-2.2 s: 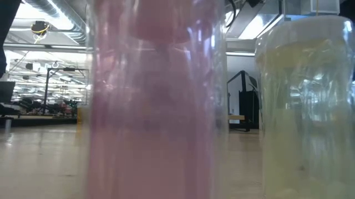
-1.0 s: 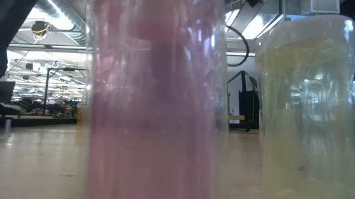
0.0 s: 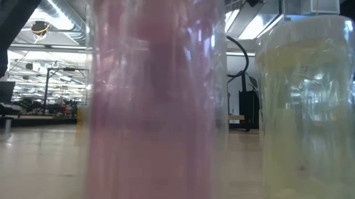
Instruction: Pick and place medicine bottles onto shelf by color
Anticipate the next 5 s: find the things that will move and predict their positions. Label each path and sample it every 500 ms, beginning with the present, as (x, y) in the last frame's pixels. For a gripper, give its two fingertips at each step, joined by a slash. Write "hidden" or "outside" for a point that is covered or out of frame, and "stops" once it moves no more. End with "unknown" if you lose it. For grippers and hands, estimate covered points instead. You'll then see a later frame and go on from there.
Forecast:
left gripper: (156, 104)/(172, 103) (155, 102)/(172, 101) (155, 72)/(165, 71) outside outside outside outside outside outside outside outside
right gripper: outside outside outside outside outside outside (190, 35)/(206, 38) (178, 55)/(195, 59) (165, 82)/(181, 85) (158, 98)/(175, 101) (158, 102)/(173, 104)

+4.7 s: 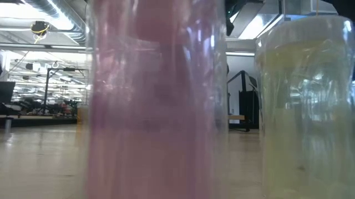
right gripper: (158, 102)/(174, 104) (158, 103)/(172, 105) (159, 102)/(170, 104) (159, 103)/(170, 105) (160, 105)/(171, 107) (161, 106)/(172, 108) (161, 106)/(172, 108) (163, 102)/(174, 104) (172, 87)/(183, 89) (186, 77)/(197, 80) (193, 82)/(203, 84)

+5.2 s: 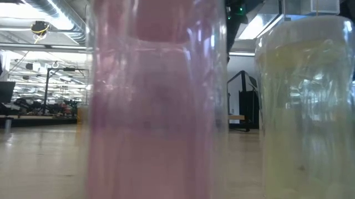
right gripper: (195, 83)/(205, 85) (199, 92)/(209, 94) (202, 102)/(212, 104) (202, 105)/(212, 107) (201, 106)/(211, 108) (199, 109)/(210, 111) (198, 109)/(210, 112) (197, 109)/(211, 112) (196, 108)/(212, 110) (196, 105)/(211, 107) (195, 98)/(210, 100)

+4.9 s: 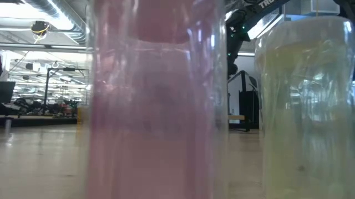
left gripper: outside outside outside outside (132, 53)/(141, 49) (143, 73)/(153, 67) (148, 87)/(160, 81) (152, 99)/(165, 93) (155, 109)/(169, 103) (156, 110)/(169, 105) (157, 111)/(169, 107)
right gripper: (195, 102)/(211, 104) (192, 83)/(208, 85) (187, 46)/(203, 49) outside outside outside outside outside outside outside outside

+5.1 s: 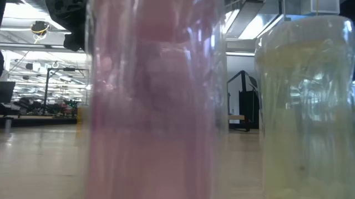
left gripper: (158, 112)/(169, 107) (156, 108)/(167, 103) (152, 94)/(164, 90) (149, 82)/(160, 80) (148, 81)/(159, 80) (148, 80)/(159, 79) (148, 80)/(159, 79) (148, 80)/(159, 78) (147, 70)/(160, 69) (149, 81)/(162, 80) (151, 88)/(164, 87)

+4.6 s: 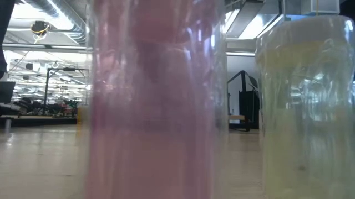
left gripper: (150, 84)/(163, 83) (151, 89)/(164, 88) (152, 93)/(165, 92) (152, 93)/(165, 92) (151, 92)/(164, 91) (151, 92)/(163, 91) (151, 92)/(163, 91) (150, 91)/(162, 90) (149, 91)/(161, 90) stops

